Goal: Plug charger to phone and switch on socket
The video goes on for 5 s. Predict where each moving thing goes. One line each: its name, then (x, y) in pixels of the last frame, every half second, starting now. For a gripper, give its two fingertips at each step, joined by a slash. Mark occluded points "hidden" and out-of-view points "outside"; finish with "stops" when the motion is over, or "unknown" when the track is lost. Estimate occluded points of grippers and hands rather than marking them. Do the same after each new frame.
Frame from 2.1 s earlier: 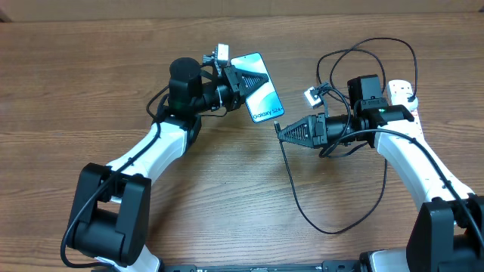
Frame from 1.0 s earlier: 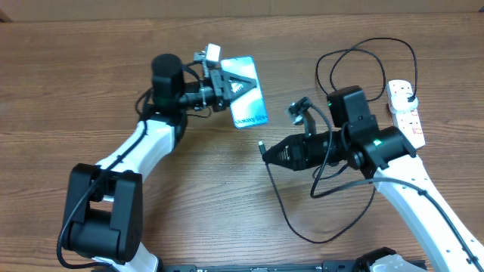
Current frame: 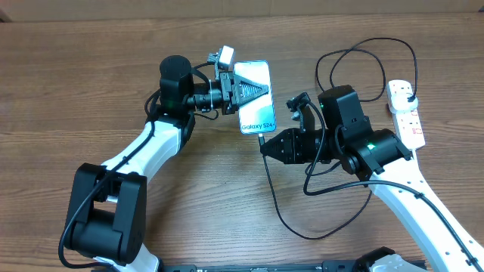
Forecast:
blue-screen Galaxy phone: (255, 97) (255, 97) (255, 97) (255, 97) (254, 97) (253, 94) (251, 91) (255, 99) (258, 104) (262, 105) (262, 106)
black charger cable plug: (262, 141) (261, 141) (261, 141) (260, 140) (259, 138) (259, 135) (256, 132) (257, 142) (256, 148) stops
robot's left gripper: (267, 89)/(267, 89) (267, 89)/(267, 89) (267, 89)/(267, 89) (267, 89)/(267, 89) (266, 89)/(266, 88) (265, 86)/(265, 86) (264, 84)/(264, 83) (269, 93)/(270, 93) (271, 98)/(271, 98) (277, 100)/(277, 99) (274, 98)/(277, 96)
robot's right gripper: (264, 150)/(264, 150) (264, 150)/(264, 150) (263, 150)/(263, 150) (263, 149)/(263, 149) (262, 146)/(262, 146) (261, 142)/(261, 142) (259, 139)/(259, 139) (252, 128)/(275, 130) (264, 122)/(277, 121) (262, 124)/(266, 124) (262, 123)/(262, 123)

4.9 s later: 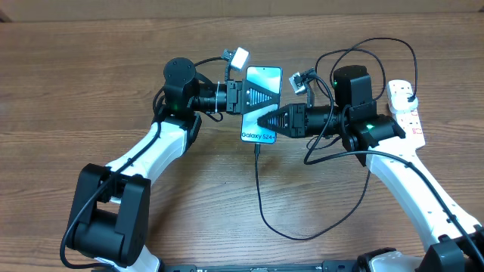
blue-screen Galaxy phone: (261, 105) (266, 110) (267, 118) (266, 124) (267, 123) (268, 123) (269, 123) (270, 124) (270, 125) (271, 127) (273, 129)
black charger cable plug: (257, 150) (262, 150) (262, 155) (262, 158) (263, 158) (264, 158) (264, 157) (265, 158) (266, 159) (268, 160) (270, 160)
robot's left gripper: (275, 100)/(278, 98) (241, 80)/(244, 77) (230, 77)/(233, 73) stops
robot's right gripper: (262, 122)/(262, 122) (267, 126)/(267, 126) (266, 133)/(266, 133) (267, 136)/(267, 136) (267, 136)/(267, 136) (268, 136)/(268, 136) (269, 135)/(269, 135) (269, 139)/(271, 140) (269, 138)/(271, 139) (269, 138)/(272, 139) (272, 136)/(280, 139)

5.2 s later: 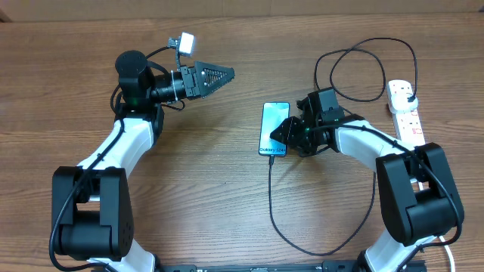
robot's right gripper: (274, 137)/(285, 142) (288, 134)/(304, 140) (339, 118)/(376, 129) (399, 108)/(432, 130) (423, 110)/(450, 136) (428, 114)/(453, 142) (419, 112)/(442, 138) (417, 115)/(440, 142) (415, 113)/(437, 140) stops

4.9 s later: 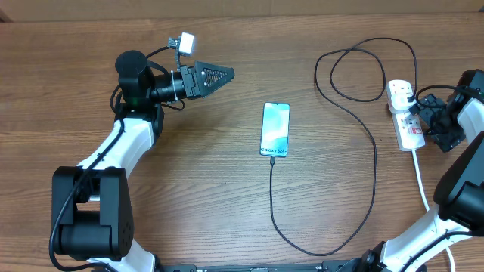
robot's left gripper: (230, 77)/(233, 73) (230, 77)/(233, 73) (230, 77)/(233, 73) (230, 77)/(233, 73) (230, 77)/(233, 73) (230, 77)/(233, 73) (227, 69)/(233, 74) (212, 81)/(241, 101) (167, 132)/(201, 143) (160, 155)/(194, 164) (157, 158)/(192, 166)

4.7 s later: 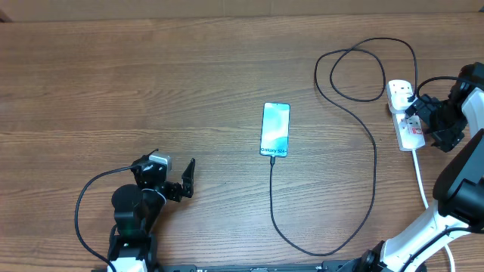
robot's left gripper: (158, 152)/(193, 161) (153, 164)/(189, 172) (142, 156)/(182, 164) stops
robot's right gripper: (408, 118)/(434, 143) (408, 118)/(434, 143) (408, 118)/(434, 143) (408, 118)/(434, 143) (408, 118)/(434, 143) (409, 116)/(435, 141) (426, 90)/(455, 117) (422, 56)/(468, 81) (411, 100)/(454, 123) (360, 128)/(392, 139) (352, 155)/(383, 166)

